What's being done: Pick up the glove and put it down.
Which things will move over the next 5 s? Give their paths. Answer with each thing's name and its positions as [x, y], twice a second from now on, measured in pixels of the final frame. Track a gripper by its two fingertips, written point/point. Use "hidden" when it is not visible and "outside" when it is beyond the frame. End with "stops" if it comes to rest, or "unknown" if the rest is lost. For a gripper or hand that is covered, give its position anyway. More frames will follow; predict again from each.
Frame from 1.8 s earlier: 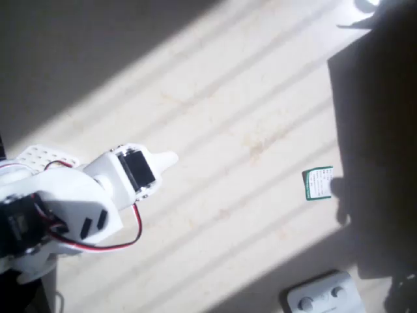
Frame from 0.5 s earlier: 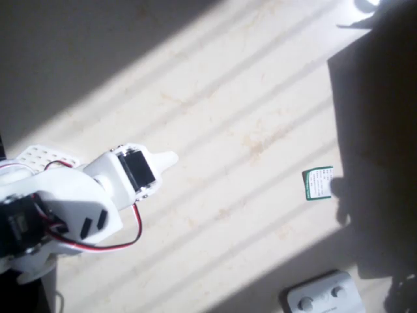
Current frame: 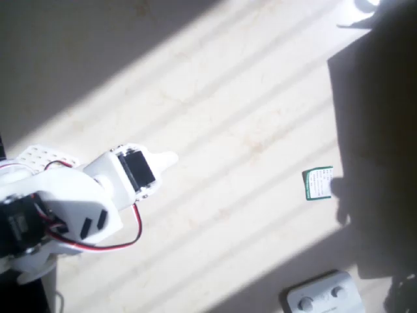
gripper: [171, 160]/[171, 160] [171, 160]/[171, 160] [185, 159]/[185, 159] [235, 148]/[235, 148] outside outside outside outside outside outside outside

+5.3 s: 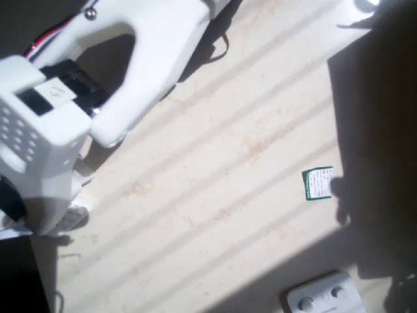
beige work glove: hidden [374, 22] [369, 126] [363, 194] [354, 213] [356, 211] stops
gripper: outside [367, 63]/[368, 62] [359, 156]/[361, 155] [349, 216]/[350, 216] [331, 227]/[332, 227] [327, 226]/[352, 225] [338, 234]/[380, 235] [388, 181]/outside [338, 101]/[382, 79] [313, 105]/[347, 87] [317, 99]/[318, 99]

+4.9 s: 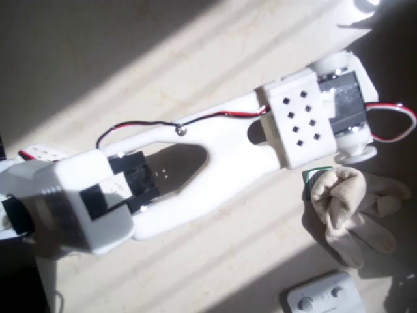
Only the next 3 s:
gripper: [318, 100]/[320, 98] [317, 99]/[318, 99] [328, 97]/[328, 97] [336, 109]/[336, 109] [229, 143]/[229, 143] [203, 149]/[203, 149] [178, 155]/[179, 155]

